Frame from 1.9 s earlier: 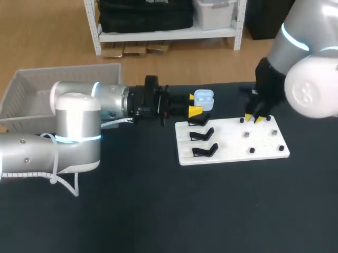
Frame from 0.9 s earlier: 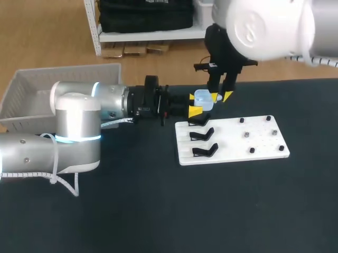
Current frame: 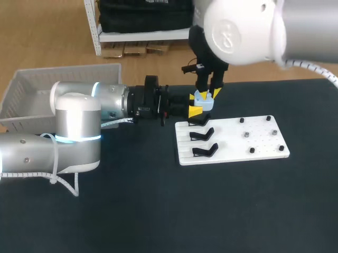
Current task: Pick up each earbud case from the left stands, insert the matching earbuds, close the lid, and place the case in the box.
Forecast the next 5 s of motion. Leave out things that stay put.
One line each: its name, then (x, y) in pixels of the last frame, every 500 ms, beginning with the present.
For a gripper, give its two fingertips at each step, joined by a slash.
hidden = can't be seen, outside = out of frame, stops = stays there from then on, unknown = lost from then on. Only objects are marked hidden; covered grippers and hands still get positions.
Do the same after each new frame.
light blue earbud: (209, 96) (206, 95) (203, 94) (202, 95) (201, 95) (202, 94) (204, 95) (204, 96) (204, 96) stops
robot's right gripper: (206, 99)/(212, 97) (203, 98)/(209, 97) (201, 97)/(206, 96) (200, 97)/(205, 96) (198, 97)/(204, 96) (199, 98)/(205, 96) (202, 97)/(207, 95) (202, 98)/(208, 96) (201, 98)/(206, 96) stops

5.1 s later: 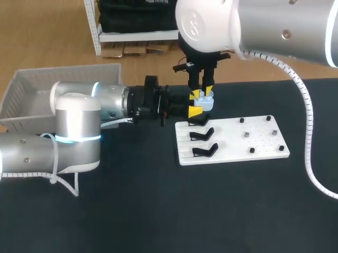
robot's right gripper: (199, 97)/(205, 96) (200, 96)/(205, 94) (199, 94)/(204, 93) (198, 94)/(204, 92) (199, 96)/(205, 95) (199, 97)/(205, 96) (199, 98)/(205, 97) (199, 99)/(204, 98) (195, 100)/(207, 97) (196, 80)/(228, 80) (209, 84)/(239, 88)

